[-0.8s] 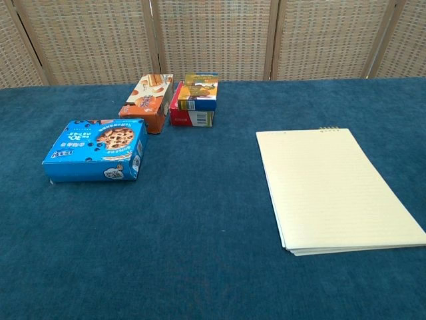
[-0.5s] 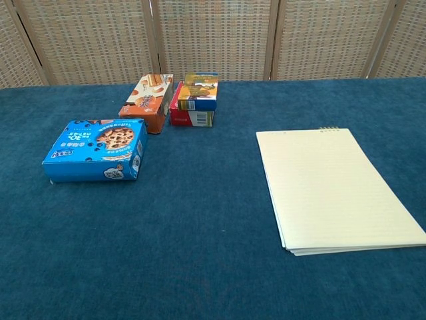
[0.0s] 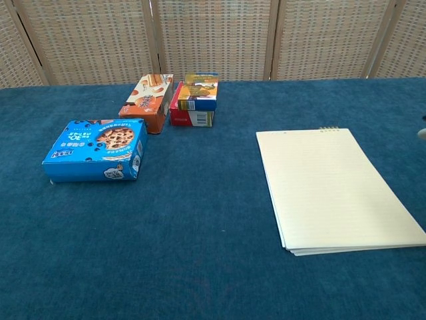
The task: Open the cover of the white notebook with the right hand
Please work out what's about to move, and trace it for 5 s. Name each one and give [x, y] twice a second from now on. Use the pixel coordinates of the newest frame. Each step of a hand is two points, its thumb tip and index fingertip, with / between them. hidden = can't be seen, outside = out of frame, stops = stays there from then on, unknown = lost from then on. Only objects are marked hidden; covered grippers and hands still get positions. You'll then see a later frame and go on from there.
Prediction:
white spiral notebook with cream cover: [332, 191] [332, 191] [332, 191] [332, 191] [329, 187] [321, 181] [314, 174] [310, 169] [312, 170] [319, 179] [336, 210]
right robot hand: [425, 193]/[418, 135] [425, 226]/[392, 168] [424, 247]/[371, 191] [419, 251]/[362, 197] [408, 242]/[356, 190] [387, 222]/[343, 171] [364, 199]/[326, 148] [347, 185]/[313, 145] [345, 166]/[330, 152] [373, 168]/[361, 157] [417, 200]/[402, 186]

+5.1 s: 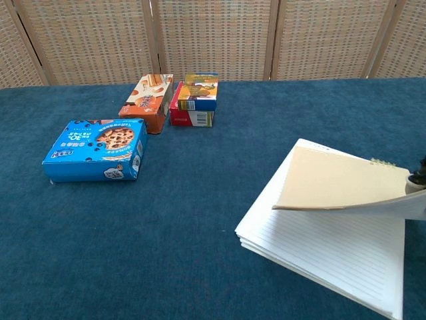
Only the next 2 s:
white spiral notebook with cream cover: [339, 217] [342, 238] [350, 201] [356, 195] [356, 201]
right robot hand: [425, 208]/[410, 193] [425, 213]/[425, 197] [417, 115]/[425, 100] outside outside

